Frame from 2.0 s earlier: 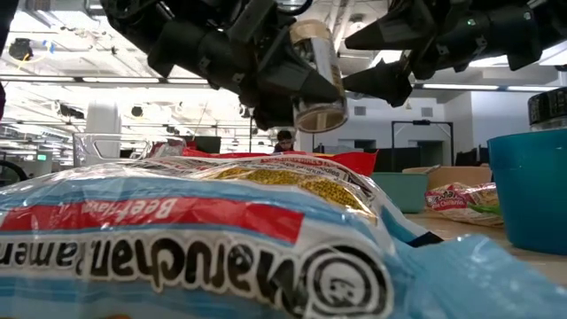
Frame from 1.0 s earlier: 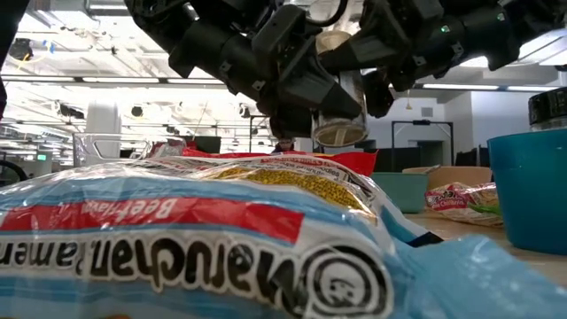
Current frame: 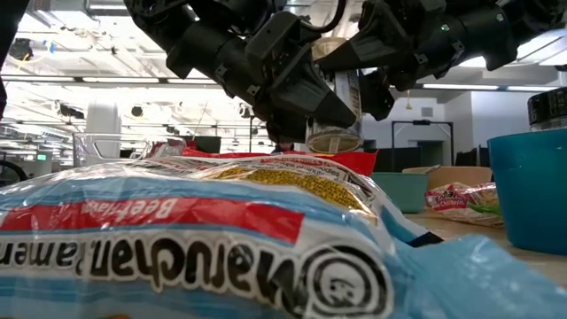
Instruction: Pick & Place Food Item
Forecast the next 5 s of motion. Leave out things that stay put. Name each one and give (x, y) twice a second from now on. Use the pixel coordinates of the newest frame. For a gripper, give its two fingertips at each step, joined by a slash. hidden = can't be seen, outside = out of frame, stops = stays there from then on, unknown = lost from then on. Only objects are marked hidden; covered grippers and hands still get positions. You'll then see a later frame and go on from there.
seasoning jar with tan lid: (333, 96) (333, 96) (334, 95) (335, 95) (336, 99) (338, 104) (398, 70) (462, 35) (528, 25) (550, 52) (558, 75)
robot's left gripper: (344, 145)/(353, 125) (344, 145)/(353, 125) (347, 139)/(356, 116) (348, 127)/(358, 100) (343, 134)/(355, 105) (342, 135)/(356, 103) (339, 140)/(350, 112) stops
robot's right gripper: (324, 67)/(320, 101) (324, 69)/(321, 100) (324, 69)/(321, 100) (324, 69)/(321, 100) (326, 75)/(323, 105) (327, 78)/(324, 107) (348, 59)/(343, 90) outside/(397, 23) outside/(479, 10) outside/(529, 40) outside/(544, 84)

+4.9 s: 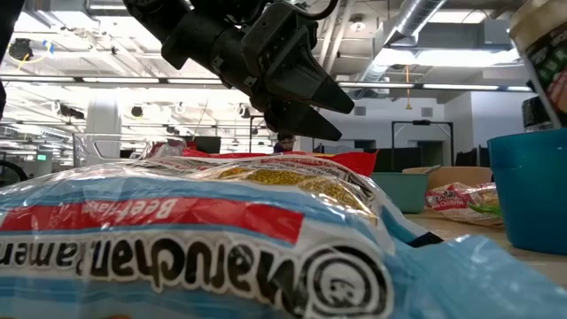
robot's right gripper: outside/(546, 82) outside/(554, 84) outside/(563, 88) outside/(562, 79) outside/(553, 77) outside/(556, 55) outside outside outside outside outside

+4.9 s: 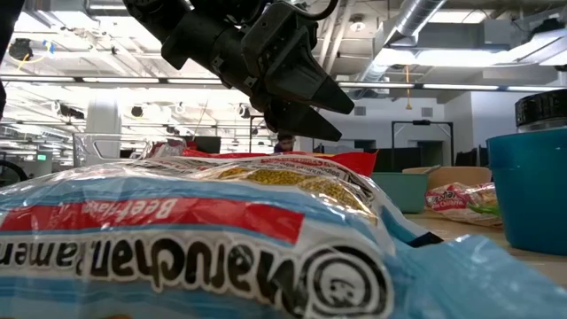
robot's right gripper: outside outside outside outside outside outside outside outside/(539, 37) outside/(474, 38) (433, 20)/(436, 66) (438, 90)/(457, 117)

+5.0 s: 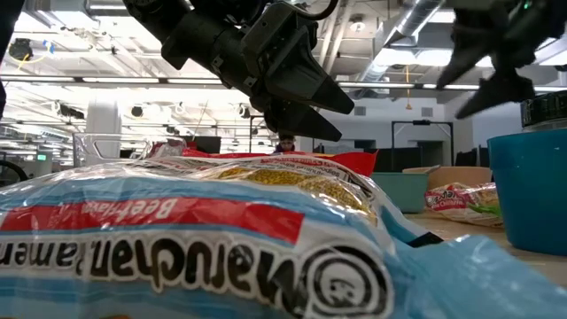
pink chicken ramen packet: (474, 204) (474, 204) (474, 204) (474, 204) (474, 204) (474, 204) (474, 204) (465, 205) (459, 205) stops
robot's left gripper: (341, 137)/(351, 111) (341, 137)/(352, 110) (350, 123)/(362, 92) (359, 106)/(373, 70) (362, 96)/(378, 50) (365, 88)/(382, 39) stops
robot's right gripper: (438, 90)/(457, 117) (497, 136)/(535, 151) (520, 157)/outside (554, 175)/outside (558, 182)/outside outside outside outside (548, 194)/(548, 194) (543, 172)/(543, 172) (537, 172)/(551, 173)

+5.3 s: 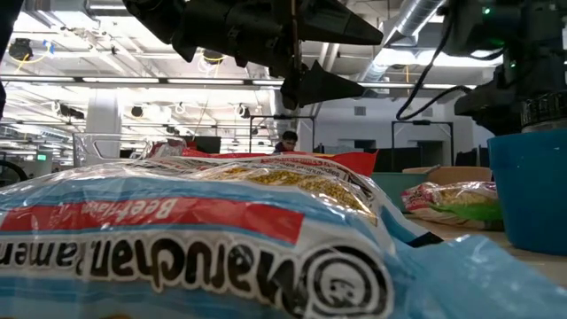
robot's right gripper: (521, 175)/(558, 175) (524, 191)/(565, 187) (527, 198)/outside (518, 197)/(564, 195) (481, 193)/(521, 197) (475, 184)/(511, 187) (493, 185)/(530, 185) (494, 182)/(528, 185) (498, 191)/(538, 192) (486, 190)/(526, 193) (488, 191)/(528, 193)

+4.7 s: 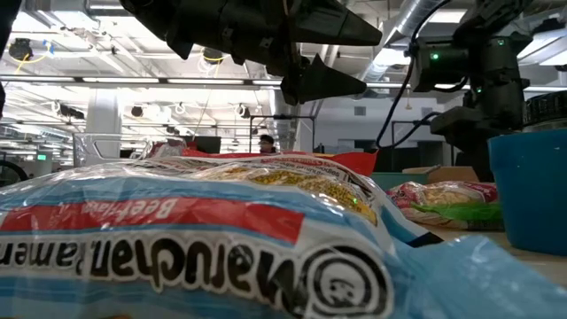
robot's right gripper: (491, 190)/(531, 193) (489, 191)/(528, 193) (487, 192)/(526, 193) (490, 192)/(528, 193) (490, 192)/(530, 193) (489, 192)/(530, 193) (461, 187)/(501, 194) (465, 190)/(504, 194) (474, 192)/(511, 193) (479, 193)/(515, 191) (471, 192)/(509, 191)

